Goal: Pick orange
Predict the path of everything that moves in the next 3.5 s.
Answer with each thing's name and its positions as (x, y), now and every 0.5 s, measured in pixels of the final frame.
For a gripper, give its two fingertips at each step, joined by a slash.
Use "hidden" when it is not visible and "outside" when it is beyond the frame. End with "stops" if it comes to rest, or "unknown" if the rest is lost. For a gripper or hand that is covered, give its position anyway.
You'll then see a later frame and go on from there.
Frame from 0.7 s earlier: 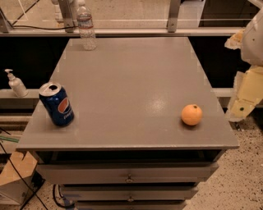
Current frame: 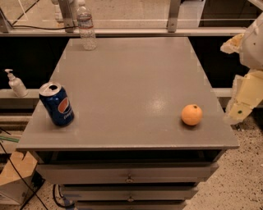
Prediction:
orange: (191, 115) (191, 115) (191, 115) (191, 115) (191, 115) (192, 112) (195, 102) (196, 96)
robot gripper: (221, 50)/(228, 122) (205, 67)/(216, 135) (194, 79)/(205, 143) (188, 86)/(198, 146) (186, 97)/(193, 139) (186, 102)/(189, 128) (188, 94)/(191, 115) (189, 88)/(192, 107)

